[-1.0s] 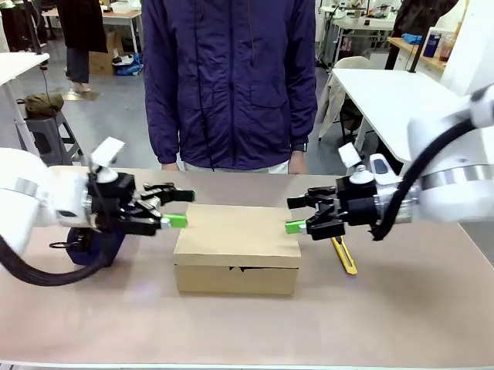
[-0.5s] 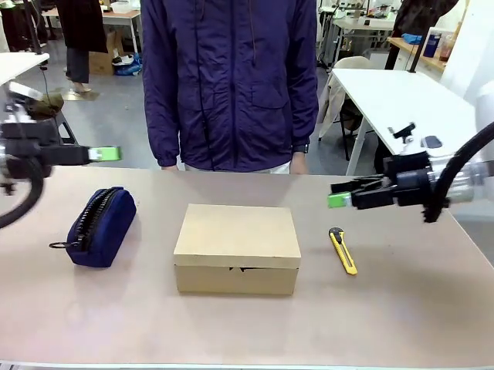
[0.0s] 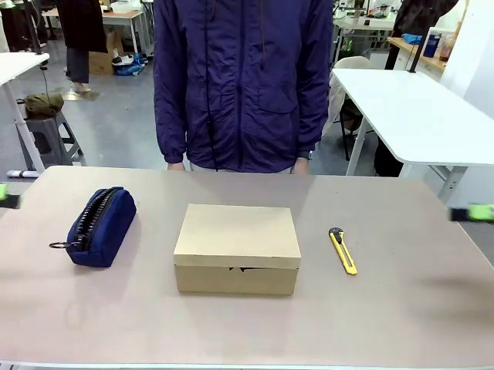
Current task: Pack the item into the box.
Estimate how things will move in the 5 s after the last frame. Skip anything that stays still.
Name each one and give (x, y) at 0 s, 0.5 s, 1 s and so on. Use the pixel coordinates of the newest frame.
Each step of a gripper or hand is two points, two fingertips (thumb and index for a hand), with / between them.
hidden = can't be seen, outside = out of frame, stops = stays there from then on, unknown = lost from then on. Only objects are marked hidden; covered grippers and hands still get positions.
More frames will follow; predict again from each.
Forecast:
brown cardboard box: (237, 249) (237, 249) (237, 249) (238, 246) (241, 239) (244, 232) stops
hand on the left: (186, 183)/(180, 194) (193, 181)/(186, 193) (199, 179)/(193, 191) (209, 175)/(202, 190) (225, 169)/(214, 188) (241, 162)/(226, 186) (223, 193)/(223, 226) (186, 216)/(199, 253) (184, 192)/(181, 217) (207, 182)/(194, 193) (208, 184)/(203, 193)
hand on the right: (293, 182)/(297, 193) (297, 182)/(302, 193) (302, 182)/(307, 193) (304, 189)/(305, 202) (301, 205)/(293, 222) (299, 222)/(282, 243) (261, 189)/(247, 208) (244, 159)/(244, 176) (276, 174)/(291, 195) (275, 185)/(295, 202) (273, 200)/(288, 210)
robot's left gripper: (8, 193)/(21, 201) outside stops
robot's right gripper: (447, 214)/(467, 209) (487, 245)/outside stops

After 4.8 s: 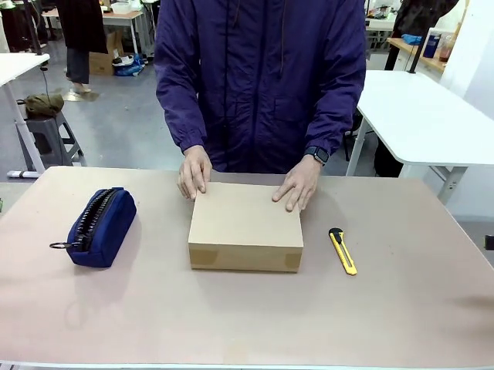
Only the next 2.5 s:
hand on the left: (207, 182)/(203, 192) (209, 187)/(203, 196) (214, 171)/(203, 177) (213, 162)/(201, 167) (196, 177)/(190, 187) outside
hand on the right: (274, 199)/(289, 210) (272, 202)/(287, 211) (273, 181)/(282, 188) (277, 167)/(282, 174) (291, 181)/(296, 192) (287, 187)/(292, 197)

